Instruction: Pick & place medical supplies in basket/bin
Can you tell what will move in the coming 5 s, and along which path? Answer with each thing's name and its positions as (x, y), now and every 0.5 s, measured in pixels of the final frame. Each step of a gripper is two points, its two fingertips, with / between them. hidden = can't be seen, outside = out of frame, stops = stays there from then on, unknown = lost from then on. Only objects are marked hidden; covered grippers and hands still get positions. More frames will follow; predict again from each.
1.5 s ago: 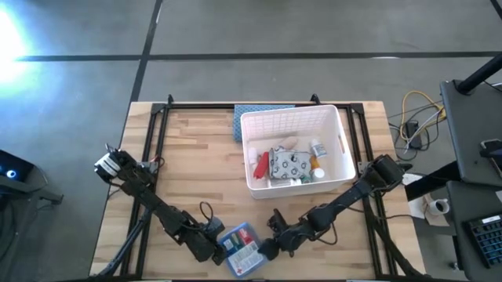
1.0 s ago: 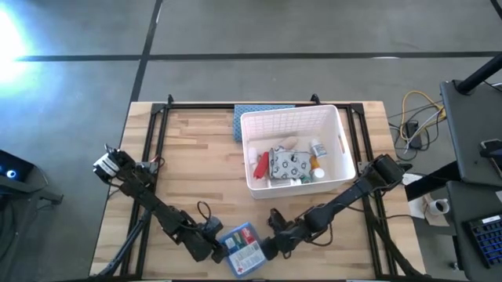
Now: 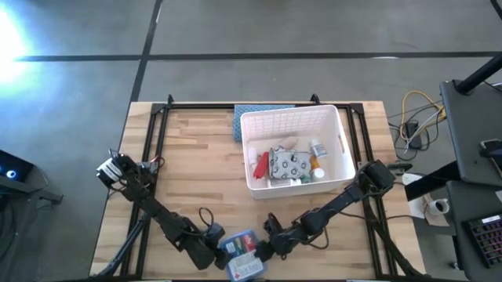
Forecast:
robot's right gripper: (254, 252)/(260, 250) (253, 253)/(259, 249) (258, 253)/(264, 249) (256, 253)/(261, 250) (257, 254)/(262, 250) (257, 253)/(262, 249) (255, 255)/(261, 251) (261, 257)/(267, 253) (264, 253)/(275, 240) (259, 254)/(270, 244) (255, 256)/(266, 245)

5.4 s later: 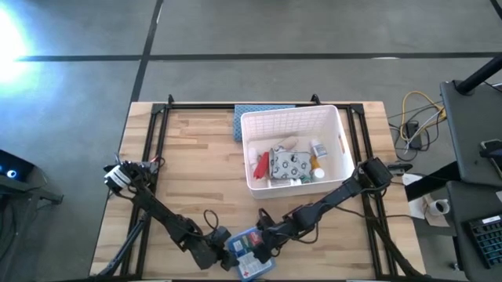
blue first aid kit: (250, 255) (253, 249) (256, 244) (260, 213) (270, 175) (298, 149) (315, 157) stops
robot's left gripper: (229, 251)/(236, 256) (235, 247)/(241, 253) (242, 245)/(247, 252) (232, 257)/(236, 266) (225, 255)/(226, 267) (228, 251)/(229, 263) (242, 239)/(243, 250) (257, 213)/(256, 224) (238, 186)/(234, 196) (204, 155)/(198, 163) (204, 148)/(200, 156)
robot's right gripper: (254, 256)/(264, 247) (250, 255)/(257, 248) (254, 253)/(260, 247) (257, 249)/(260, 244) (268, 171)/(272, 167) (294, 142)/(306, 139) (304, 182)/(309, 167) (311, 225)/(303, 205) (287, 199)/(279, 184) (310, 173)/(304, 158) (337, 167)/(328, 152)

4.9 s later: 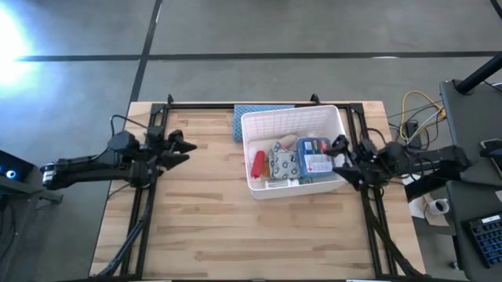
blue first aid kit: (316, 157) (318, 157) (320, 157) (314, 159) (300, 172) (299, 175) (286, 187) (275, 196) stops
white plastic basket: (296, 151) (299, 151) (302, 152) (295, 153) (279, 165) (277, 170) (261, 181) (249, 190) stops
robot's left gripper: (202, 150)/(198, 158) (209, 143)/(207, 149) (209, 142)/(208, 148) (209, 139)/(208, 144) (209, 139)/(208, 144) (209, 141)/(208, 147) (211, 143)/(210, 150) (211, 147)/(211, 154) (207, 148)/(203, 159) (196, 149)/(191, 161) (190, 153)/(186, 166)
robot's right gripper: (330, 168)/(322, 153) (345, 137)/(342, 127) (368, 105)/(369, 108) (344, 121)/(341, 127) (315, 147)/(315, 151) (330, 128)/(330, 131) (309, 161)/(311, 152) (307, 158)/(313, 148) (311, 161)/(312, 150) (317, 168)/(316, 155) (318, 169)/(318, 155)

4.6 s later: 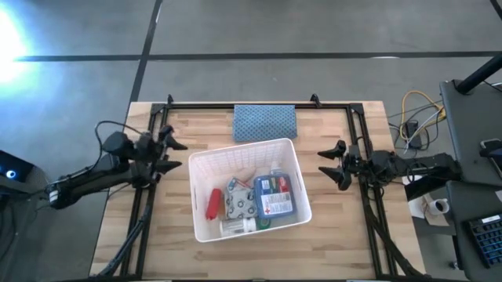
robot's left gripper: (194, 149)/(190, 161) (193, 154)/(189, 166) (198, 156)/(194, 167) (193, 171)/(187, 182) (192, 179)/(184, 190) (193, 180)/(185, 191) (193, 180)/(185, 191) (193, 181)/(186, 192) (193, 181)/(185, 192) (193, 182)/(185, 193) (197, 172)/(192, 183)

